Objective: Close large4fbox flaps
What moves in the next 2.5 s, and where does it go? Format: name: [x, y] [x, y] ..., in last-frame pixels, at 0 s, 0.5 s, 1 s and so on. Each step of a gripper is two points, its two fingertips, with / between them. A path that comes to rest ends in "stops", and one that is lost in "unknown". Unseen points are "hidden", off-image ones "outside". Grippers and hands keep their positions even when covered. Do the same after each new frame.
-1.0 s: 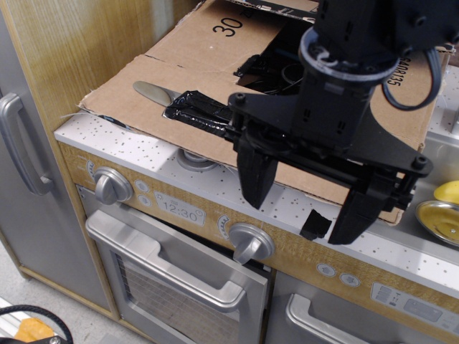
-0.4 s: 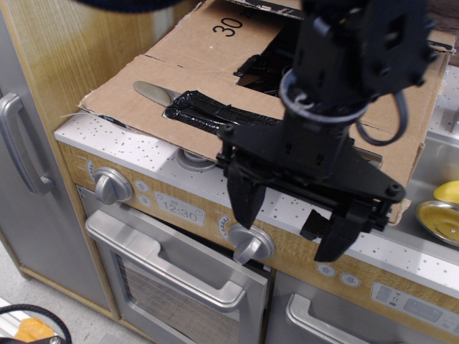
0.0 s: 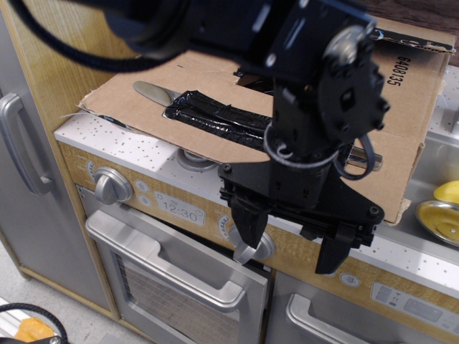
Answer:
cardboard box flap: [255, 129] [255, 123] [263, 83] [274, 76] [286, 69] [296, 63]
black robot gripper: [253, 248]/[322, 273] [254, 218]/[317, 248] [270, 153]/[328, 189] [281, 123]/[335, 154] [292, 94]/[341, 119] [301, 71]/[346, 91]

